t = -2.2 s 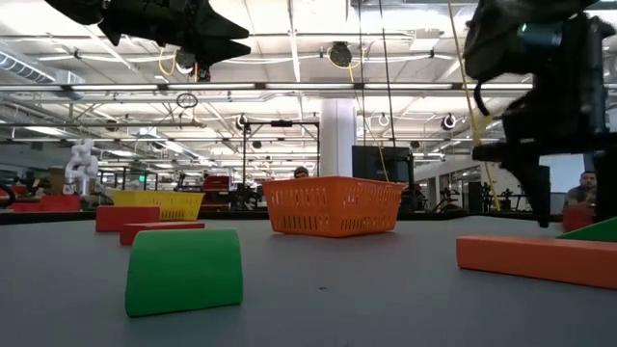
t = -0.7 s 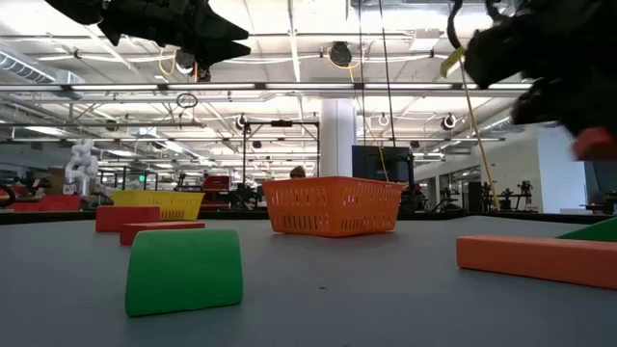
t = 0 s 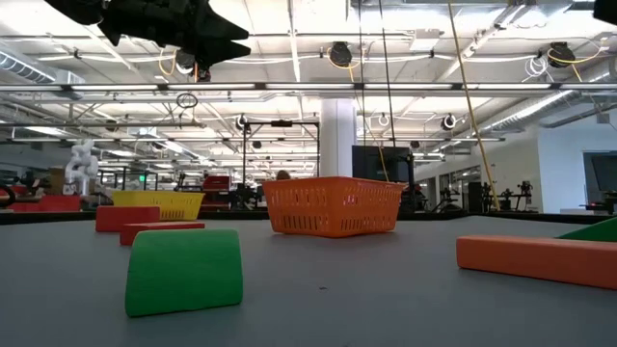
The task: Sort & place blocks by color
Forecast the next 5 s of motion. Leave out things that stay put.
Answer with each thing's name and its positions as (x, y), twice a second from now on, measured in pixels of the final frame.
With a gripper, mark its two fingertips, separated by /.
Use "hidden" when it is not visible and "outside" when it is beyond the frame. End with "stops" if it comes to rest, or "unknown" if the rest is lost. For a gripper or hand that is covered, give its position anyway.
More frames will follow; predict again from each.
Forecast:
red rectangular block: (127, 219) (127, 219) (127, 219) (127, 219) (127, 219) (127, 219) (127, 219) (127, 219) (127, 219) (127, 219) (147, 202)
robot's left gripper: (251, 51)/(248, 36) (251, 51)/(248, 36) (250, 52)/(248, 36) (250, 52)/(248, 36) (250, 54)/(248, 35) (241, 81)/(243, 60) (179, 144)/(185, 133) (139, 186)/(132, 186) (124, 192)/(107, 192) (124, 211)/(104, 216) (115, 228)/(103, 232)
robot's right gripper: outside outside outside outside outside/(610, 170) (492, 120)/(487, 142) (422, 123)/(426, 128) stops

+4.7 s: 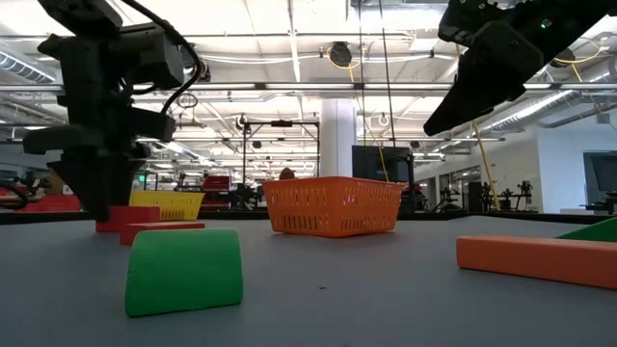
red rectangular block: (127, 219) (161, 192) (206, 149) (290, 58) (341, 22) (349, 16) (352, 13) (382, 27) (469, 21) hidden hidden
robot's left gripper: (123, 216)/(103, 222) (111, 235)/(101, 239) (197, 163)/(192, 161) (283, 81)/(281, 73) (336, 56)/(337, 46) (350, 40)/(351, 28) (351, 38)/(351, 26) (343, 63)/(347, 37) (328, 39)/(340, 18) outside (318, 10)/outside
robot's right gripper: (424, 124)/(426, 128) (424, 125)/(426, 129) (404, 97)/(406, 104) (353, 12)/(358, 31) outside/(345, 5) outside/(345, 13) outside/(344, 7) (365, 12)/(365, 19) outside/(496, 9) outside outside

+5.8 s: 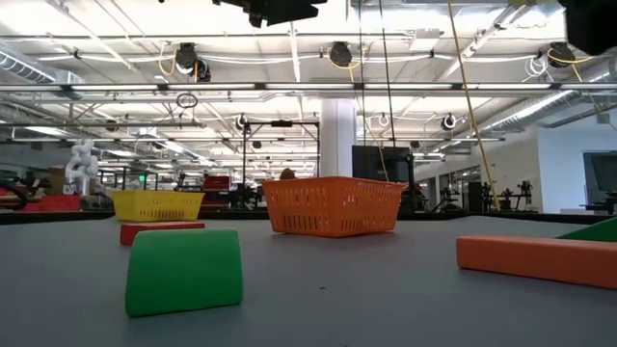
green triangular block: (600, 233) (600, 233) (601, 234) (602, 235) (579, 219) (459, 134) (381, 119) (366, 160) hidden hidden hidden
robot's left gripper: (318, 11)/outside (318, 13)/(327, 1) (318, 13)/(327, 0) (318, 13)/(327, 1) (318, 14)/(327, 1) (318, 13)/(327, 1) (318, 14)/(327, 2) (316, 19)/(325, 10) (315, 20)/(325, 11) (298, 23)/(308, 4) (230, 83)/(245, 67)
robot's right gripper: outside outside (610, 196)/outside (612, 244)/outside (599, 221)/(604, 232) (456, 110)/(460, 127) (368, 107)/(373, 120) (358, 147)/(364, 157) (354, 139)/(362, 155) (329, 82)/(335, 100) (329, 85)/(336, 95)

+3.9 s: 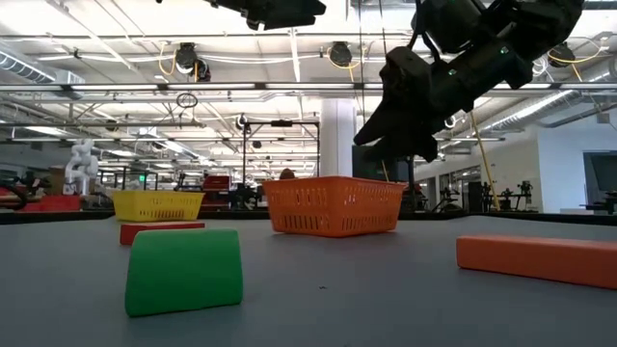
small orange block: hidden hidden hidden hidden hidden hidden hidden hidden (4, 223) (66, 182) (144, 131)
robot's left gripper: (316, 20)/(325, 10) (306, 23)/(315, 9) (250, 63)/(263, 44) (133, 140)/(155, 132) (51, 151)/(78, 154) outside outside outside outside (102, 179)/(107, 180) (170, 119)/(175, 121)
robot's right gripper: (354, 139)/(362, 155) (332, 89)/(338, 110) (328, 83)/(336, 94) (340, 56)/(345, 68) (368, 23)/(372, 34) (376, 29)/(381, 38) (376, 23)/(382, 31) (376, 28)/(382, 36) stops

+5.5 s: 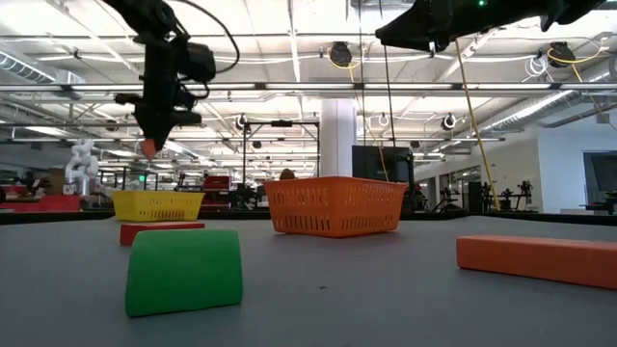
robot's left gripper: (153, 148)/(158, 150) (157, 159)/(169, 162) (181, 139)/(197, 136) (159, 109)/(164, 97) (61, 65)/(30, 39) outside outside outside outside outside outside
robot's right gripper: (376, 29)/(382, 37) (376, 30)/(382, 37) (377, 32)/(382, 39) (378, 40)/(385, 45) (382, 14)/(385, 26) (386, 5)/(388, 19) stops

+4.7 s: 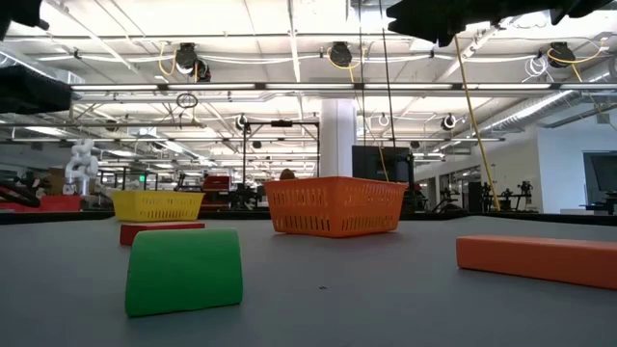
orange rectangular block: hidden hidden hidden (149, 173) (156, 167) (166, 157) hidden hidden hidden hidden hidden
robot's left gripper: outside outside outside (63, 170)/(28, 170) (168, 148)/(167, 154) (158, 139)/(162, 144) (146, 153)/(151, 157) (132, 163)/(147, 175) (156, 159)/(171, 166) (207, 151)/(213, 148) (275, 89)/(274, 71)
robot's right gripper: (387, 8)/(389, 21) (387, 9)/(389, 22) (387, 9)/(389, 22) (387, 9)/(389, 22) (388, 9)/(390, 23) (394, 8)/(395, 22) (395, 8)/(396, 21) (395, 8)/(396, 21) (395, 9)/(396, 22) (395, 19)/(398, 29) (395, 21)/(399, 31)

